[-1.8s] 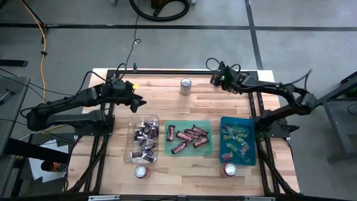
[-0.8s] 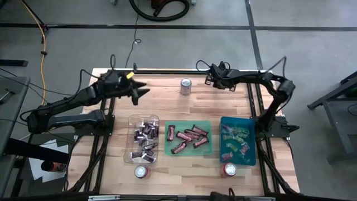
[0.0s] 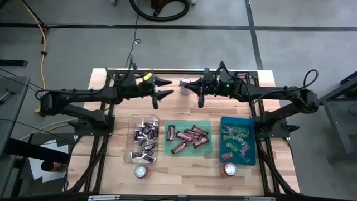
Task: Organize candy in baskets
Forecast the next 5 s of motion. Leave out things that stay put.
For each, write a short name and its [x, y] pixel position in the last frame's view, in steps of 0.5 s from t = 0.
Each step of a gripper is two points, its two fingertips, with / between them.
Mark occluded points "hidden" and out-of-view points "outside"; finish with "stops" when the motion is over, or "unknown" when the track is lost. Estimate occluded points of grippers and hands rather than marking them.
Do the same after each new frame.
small dark and silver candy: [182, 84] [181, 88] [181, 89] [180, 88] [148, 108] [142, 135] hidden hidden hidden [143, 142] [143, 142]
robot's left gripper: [171, 82]/[173, 90] [182, 83]/[183, 91] [183, 88]/[183, 96] [181, 88]/[181, 88] [151, 105]/[151, 105] [145, 139]/[145, 139] [147, 145]/[147, 145] [146, 139]/[146, 139] [147, 143]/[147, 147] [135, 129]/[135, 138] [140, 97]/[143, 104]
robot's right gripper: [185, 85]/[185, 85] [184, 90]/[184, 89] [183, 90]/[183, 90] [184, 89]/[185, 87] [197, 79]/[202, 73] [200, 81]/[206, 75] [202, 79]/[208, 73] [203, 82]/[208, 76] [202, 82]/[208, 76] [207, 81]/[214, 79] [227, 80]/[232, 85]

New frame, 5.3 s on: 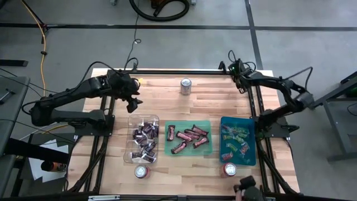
brown and pink candy bar: hidden hidden [242, 76] hidden [221, 66] [217, 82] [202, 107] [187, 129] [184, 135] stops
robot's left gripper: [139, 95]/[142, 102] [134, 99]/[137, 106] [133, 99]/[136, 106] [133, 98]/[135, 105] [143, 85]/[146, 93] [157, 84]/[159, 90] [160, 91]/[163, 97] [159, 91]/[162, 97] [157, 94]/[161, 100] stops
robot's right gripper: [233, 75]/[236, 82] [238, 73]/[240, 80] [239, 79]/[241, 83] [240, 75]/[240, 75] [230, 63]/[230, 63] [220, 81]/[220, 81] [209, 105]/[209, 105] [187, 131]/[187, 131] [192, 129]/[192, 129] [187, 140]/[187, 140] [191, 129]/[191, 129]

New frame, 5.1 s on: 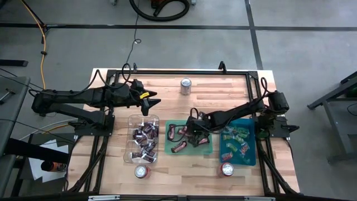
brown and pink candy bar: [186, 138] [183, 146] stops
robot's left gripper: [157, 94]/[160, 100] [157, 94]/[160, 100] [157, 94]/[160, 100] [157, 94]/[160, 99] [157, 93]/[160, 99] [156, 95]/[157, 103] [136, 98]/[136, 98] [134, 101]/[134, 101] [136, 103]/[136, 103] stops
robot's right gripper: [191, 130]/[191, 130] [186, 138]/[186, 138] [186, 134]/[186, 134] [185, 138]/[187, 133] [195, 131]/[197, 123] [222, 118]/[225, 115] [221, 113]/[221, 112] [224, 112]/[224, 112] [226, 116]/[226, 116] [226, 123]/[226, 123] [225, 124]/[225, 124]

